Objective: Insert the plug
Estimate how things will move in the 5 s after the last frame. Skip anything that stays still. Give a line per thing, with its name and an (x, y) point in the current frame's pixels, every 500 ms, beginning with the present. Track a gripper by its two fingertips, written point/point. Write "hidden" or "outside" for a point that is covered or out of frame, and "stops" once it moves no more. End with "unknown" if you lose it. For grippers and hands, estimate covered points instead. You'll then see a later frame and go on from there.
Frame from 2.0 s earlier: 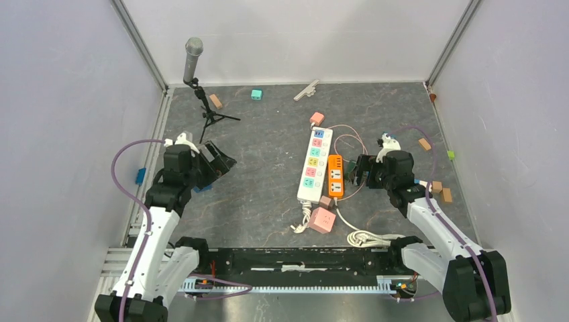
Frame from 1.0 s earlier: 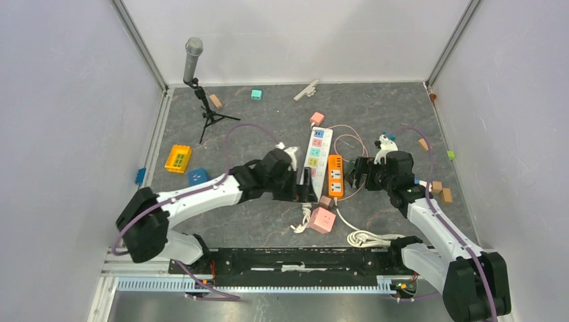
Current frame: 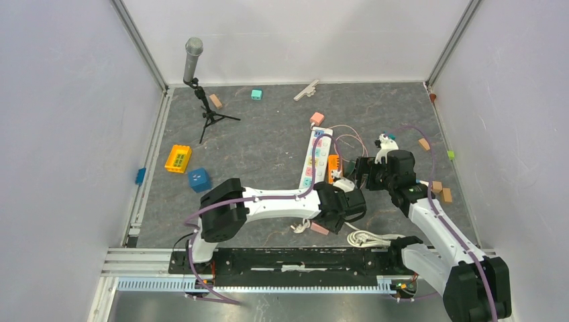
pink cube plug adapter: (322, 221) hidden hidden (284, 182) (284, 181) (302, 172) (304, 175) (302, 179) (302, 182) (285, 179) (268, 175)
robot's left gripper: (314, 218)/(330, 226) (306, 192)/(323, 203) (277, 182)/(289, 198) (281, 179)/(292, 197) (282, 177)/(293, 195) (263, 165)/(285, 180) (282, 176)/(299, 173) (295, 187)/(310, 179) (303, 192)/(314, 186) (289, 186)/(301, 180) (259, 180)/(274, 177)
robot's right gripper: (349, 178)/(370, 177) (343, 168)/(364, 164) (321, 171)/(333, 161) (291, 189)/(299, 180) (286, 192)/(290, 186) (301, 183)/(309, 170) (303, 186)/(309, 169) (301, 191)/(306, 174) (300, 193)/(304, 176) (304, 190)/(316, 167) (315, 205)/(329, 189)

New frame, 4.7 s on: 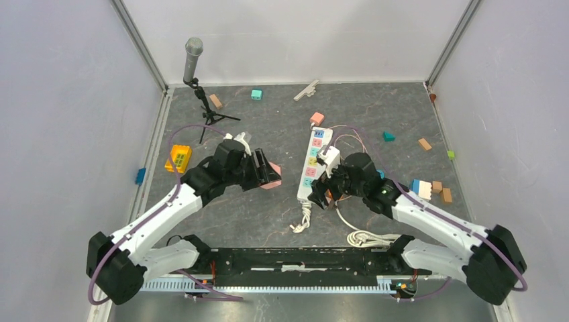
pink cube plug adapter: (269, 175) (267, 174) (265, 173) (264, 170) (264, 165) (261, 172) (266, 167) (274, 158) (273, 163) (272, 169) (268, 170)
small brownish-pink plug: (327, 200) (323, 197) (320, 194) (308, 190) (284, 183) (282, 186) (282, 187) (282, 187) (282, 187) (279, 187) (271, 186)
robot's left gripper: (266, 182)/(280, 177) (260, 180)/(275, 177) (260, 178)/(275, 176) (256, 176)/(271, 174) (264, 166)/(275, 170) (269, 171)/(271, 189) (271, 160)/(278, 171) (271, 165)/(283, 165) (271, 169)/(285, 166) (268, 176)/(283, 170) (262, 175)/(277, 170)
robot's right gripper: (309, 197)/(323, 178) (321, 203)/(328, 195) (326, 205)/(329, 201) (310, 192)/(314, 187) (285, 186)/(288, 182) (279, 185)/(292, 173) (307, 174)/(323, 164) (317, 181)/(334, 173) (319, 182)/(336, 174) (302, 190)/(317, 185) (288, 191)/(303, 186)

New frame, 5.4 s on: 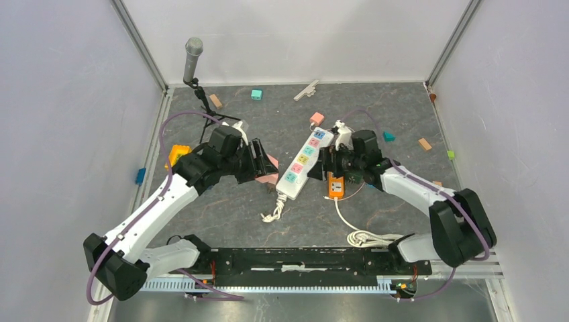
pink cube plug adapter: (268, 170) (276, 179) (288, 197) (283, 202) (262, 196) (263, 180) (277, 159) (277, 157) (279, 161) (280, 179) (284, 176)
white power strip with coloured sockets: (305, 164) (305, 164) (305, 164) (298, 165) (278, 173) (269, 177) (269, 178) (267, 188) stops
orange power strip: (335, 176) (335, 176) (335, 176) (335, 176) (327, 187) (323, 193) stops
robot's left gripper: (262, 175)/(277, 170) (271, 184)/(285, 177) (289, 206)/(305, 201) (283, 211)/(298, 206) (253, 204)/(268, 197) (257, 177)/(273, 172) (273, 166)/(286, 162) (274, 164)/(286, 160) (275, 169)/(288, 165) (277, 186)/(292, 182) (277, 180)/(294, 179)
robot's right gripper: (308, 174)/(323, 168) (317, 159)/(335, 154) (320, 132)/(338, 130) (316, 142)/(330, 139) (308, 167)/(319, 163) (301, 164)/(313, 158) (292, 153)/(303, 148) (295, 178)/(304, 173) (305, 165)/(319, 158) (330, 180)/(348, 174) (338, 181)/(359, 178)

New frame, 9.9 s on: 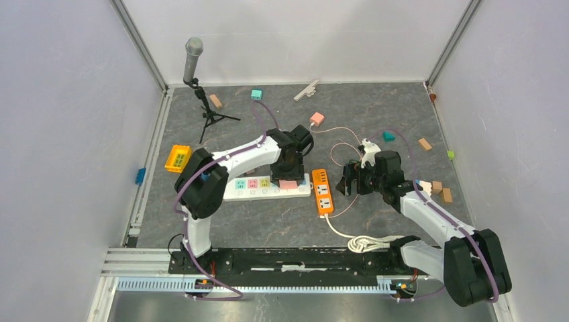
blue cube plug adapter: (202, 176) (202, 176) (202, 174) (202, 174) (202, 174) (202, 174) (216, 166) (239, 153) (275, 141) (280, 144) (278, 151)
robot's left gripper: (280, 184)/(297, 183) (276, 162)/(301, 162) (241, 154)/(267, 151) (197, 163)/(220, 151) (191, 180)/(208, 163) (197, 183)/(210, 169) (199, 175)/(211, 162) (235, 160)/(246, 149) (268, 148)/(277, 147) (278, 146)/(280, 150) (278, 151)/(280, 156)
robot's right gripper: (337, 186)/(357, 182) (337, 183)/(357, 178) (337, 184)/(357, 179) (337, 184)/(357, 179) (337, 184)/(357, 179) (338, 185)/(357, 179) (337, 185)/(356, 180) (332, 182)/(349, 175) (323, 177)/(335, 168) (320, 169)/(327, 156) (315, 172)/(319, 159)

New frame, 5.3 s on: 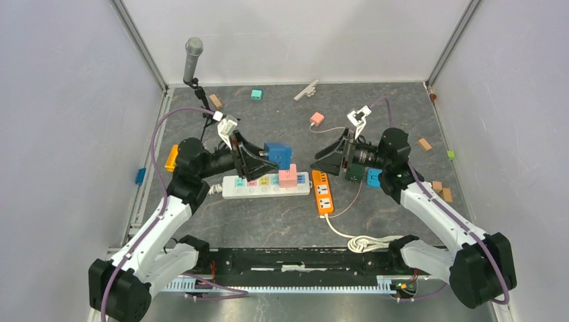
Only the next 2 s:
blue cube plug adapter: (277, 156) (279, 170) (283, 179) (287, 183) (288, 183)
robot's left gripper: (273, 155)/(278, 165) (274, 164)/(276, 187) (279, 168)/(279, 192) (286, 172)/(285, 195) (286, 170)/(286, 194)
robot's right gripper: (310, 165)/(315, 156) (301, 170)/(302, 166) (294, 178)/(291, 176) (286, 178)/(282, 178) (286, 180)/(281, 179)

